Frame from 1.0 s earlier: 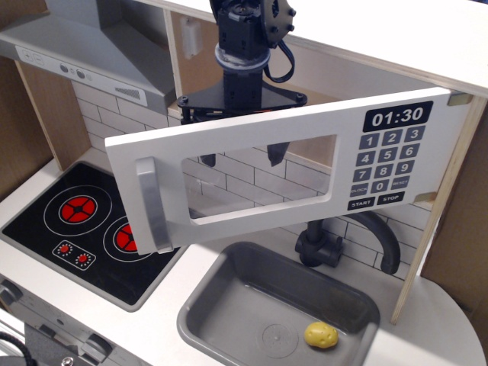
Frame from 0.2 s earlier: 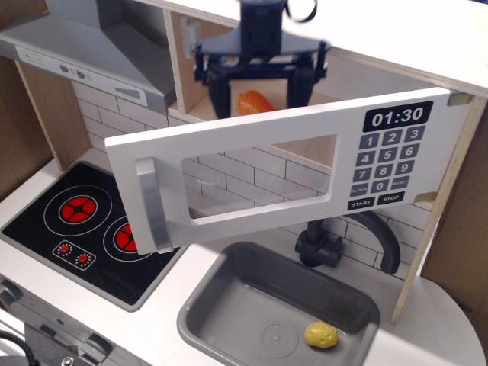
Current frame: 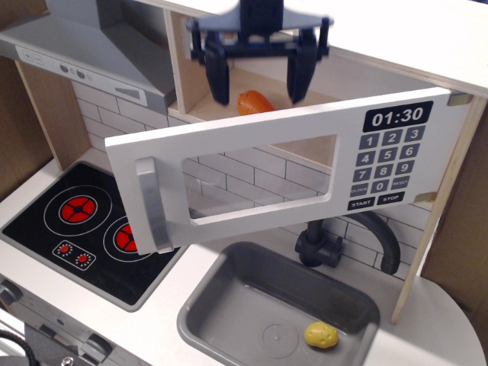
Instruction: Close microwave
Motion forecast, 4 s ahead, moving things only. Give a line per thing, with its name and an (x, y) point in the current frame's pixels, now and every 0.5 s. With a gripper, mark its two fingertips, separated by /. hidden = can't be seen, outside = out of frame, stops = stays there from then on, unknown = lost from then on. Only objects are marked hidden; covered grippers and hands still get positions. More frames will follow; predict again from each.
white microwave door: (290, 171) (290, 171) (290, 171) (288, 161) (287, 151) (293, 122) (304, 107) stops
black robot gripper: (225, 104)/(295, 103) (232, 115)/(315, 115) (253, 191)/(341, 199) (247, 205)/(326, 210) (241, 220)/(310, 222) (246, 173)/(306, 177) (260, 145)/(317, 145) (256, 146)/(313, 145) (222, 165)/(283, 163)

